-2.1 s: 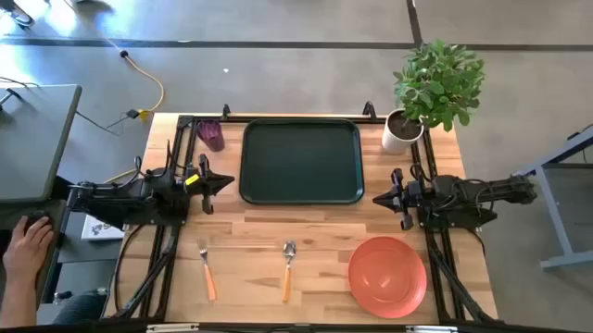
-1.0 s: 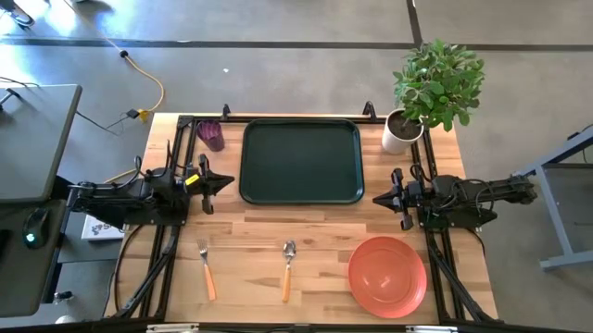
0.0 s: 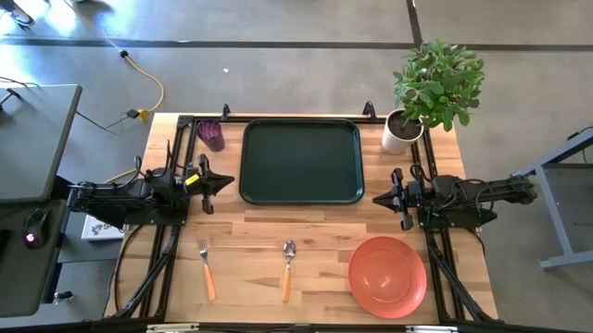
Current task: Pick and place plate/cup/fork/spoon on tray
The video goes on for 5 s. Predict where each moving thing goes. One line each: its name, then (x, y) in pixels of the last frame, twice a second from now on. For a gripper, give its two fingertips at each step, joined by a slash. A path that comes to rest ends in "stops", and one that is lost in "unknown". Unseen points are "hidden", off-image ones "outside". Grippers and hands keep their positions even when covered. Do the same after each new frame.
robot's left gripper: (234, 178)/(234, 179) (234, 178)/(234, 178) (231, 172)/(231, 172) (230, 162)/(230, 162) (225, 154)/(225, 154) (230, 147)/(230, 148) (232, 147)/(232, 147) (234, 154)/(234, 155) (241, 171)/(240, 177) (267, 176)/(268, 181) (324, 200)/(326, 206)
robot's right gripper: (374, 201)/(373, 200) (373, 201)/(373, 200) (374, 179)/(374, 179) (374, 183)/(374, 183) (376, 184)/(376, 183) (378, 164)/(378, 164) (379, 162)/(379, 162) (374, 177)/(374, 176) (385, 171)/(385, 170) (371, 171)/(371, 170) (353, 189)/(353, 185)

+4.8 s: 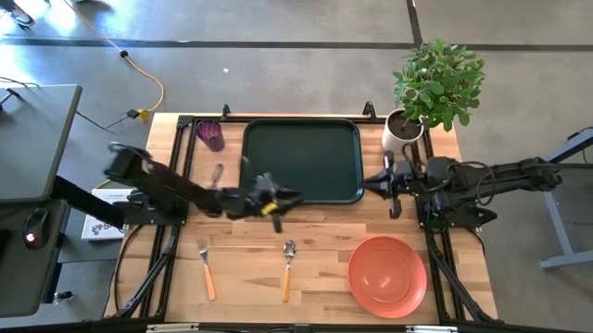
orange-red plate: (387, 277) (387, 277) (387, 277) (387, 277) (382, 277) (344, 247) (310, 184) (304, 162) stops
robot's left gripper: (304, 193)/(305, 199) (342, 208)/(344, 215) (341, 217)/(343, 226) (316, 196)/(320, 205) (289, 175)/(294, 183) (288, 167)/(293, 176) (274, 141)/(281, 148) (274, 137)/(280, 143) (261, 147)/(268, 152) (255, 145)/(262, 151) (254, 170)/(260, 177)
robot's right gripper: (359, 186)/(359, 185) (358, 180)/(361, 174) (368, 216)/(370, 210) (380, 240)/(382, 228) (379, 243)/(380, 238) (360, 232)/(360, 232) (326, 141)/(327, 141) (319, 134)/(319, 134) (323, 135)/(323, 135) (326, 130)/(330, 125) (309, 164)/(313, 158)

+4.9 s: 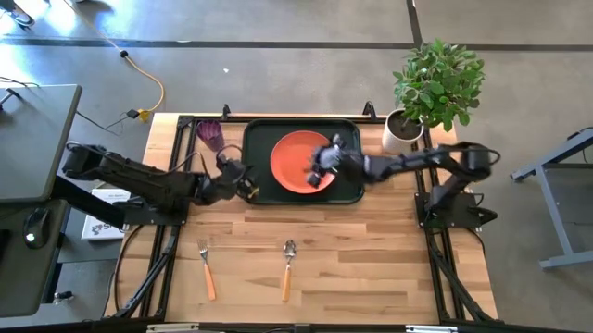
robot's left gripper: (254, 165)/(261, 172) (265, 180)/(271, 188) (282, 191)/(286, 199) (273, 157)/(278, 166) (271, 181)/(272, 191) (263, 187)/(265, 197) (263, 188)/(265, 195) (264, 189)/(265, 197) (265, 196)/(266, 205) stops
robot's right gripper: (308, 156)/(313, 150) (307, 201)/(307, 194) (302, 206)/(303, 199) (287, 206)/(290, 199) (291, 234)/(293, 227) (291, 228)/(294, 222) (293, 229)/(297, 223) (294, 238)/(299, 231) (295, 242)/(300, 235) (295, 236)/(299, 229) (291, 239)/(295, 232)

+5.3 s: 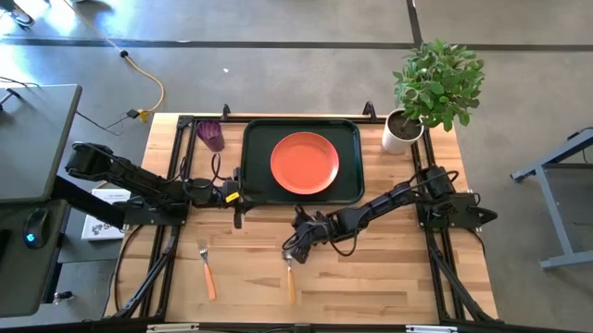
spoon with orange handle: (290, 273) (290, 272) (288, 262) (285, 252) (282, 229) (275, 169) (274, 165) (265, 161) (266, 164) (267, 167) (270, 168)
robot's left gripper: (266, 193)/(267, 201) (266, 193)/(267, 201) (266, 193)/(267, 200) (266, 191)/(267, 198) (266, 189)/(267, 197) (259, 182)/(261, 190) (260, 181)/(262, 189) (260, 183)/(262, 191) stops
robot's right gripper: (290, 243)/(294, 236) (287, 248)/(291, 241) (286, 253)/(288, 248) (285, 247)/(285, 247) (278, 205)/(278, 205) (283, 143)/(283, 143) (278, 143)/(278, 143) (268, 142)/(268, 142) (259, 144)/(259, 144) (263, 146)/(264, 146) (252, 153)/(258, 148)

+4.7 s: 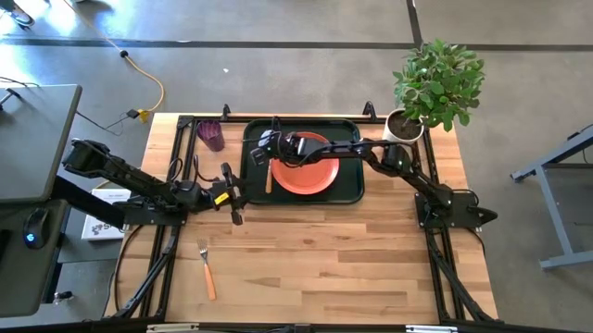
robot's left gripper: (260, 183)/(262, 191) (254, 196)/(255, 204) (226, 200)/(227, 205) (210, 211)/(211, 216) (219, 227)/(219, 232) (225, 225)/(226, 230) (224, 230)/(225, 237) (206, 245)/(211, 251) (198, 246)/(204, 252) (202, 241)/(208, 246) (215, 241)/(215, 241)
robot's right gripper: (263, 145)/(268, 144) (244, 171)/(250, 164) (228, 211)/(231, 202) (220, 225)/(221, 213) (216, 234)/(217, 219) (211, 236)/(211, 221) (212, 238)/(213, 222) (225, 232)/(228, 218) (224, 243)/(225, 228) (222, 244)/(223, 230) (224, 250)/(225, 237)

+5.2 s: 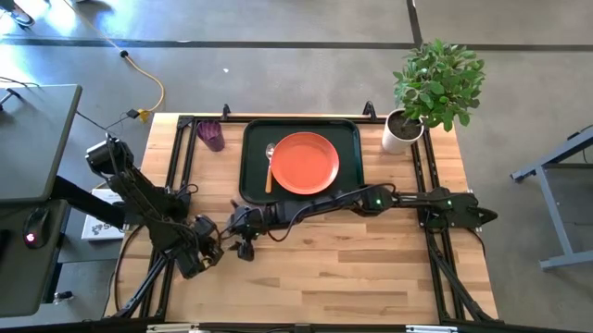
fork with orange handle: hidden hidden hidden hidden hidden (246, 243) (249, 246) (268, 203) (272, 179) (264, 170) (267, 160)
robot's left gripper: (214, 241)/(214, 242) (209, 254)/(211, 256) (204, 258)/(206, 261) (213, 256)/(213, 256) (232, 247)/(233, 248) (252, 233)/(252, 233) (256, 236)/(257, 237) (249, 224)/(253, 232) (246, 208)/(252, 215) (248, 206)/(254, 212) (249, 204)/(255, 209)
robot's right gripper: (229, 249)/(230, 235) (249, 264)/(248, 249) (252, 270)/(249, 255) (261, 260)/(260, 244) (252, 240)/(254, 228) (256, 231)/(260, 221) (257, 222)/(257, 222) (266, 194)/(266, 193) (258, 146)/(258, 146) (254, 157)/(254, 157) (263, 146)/(263, 146)

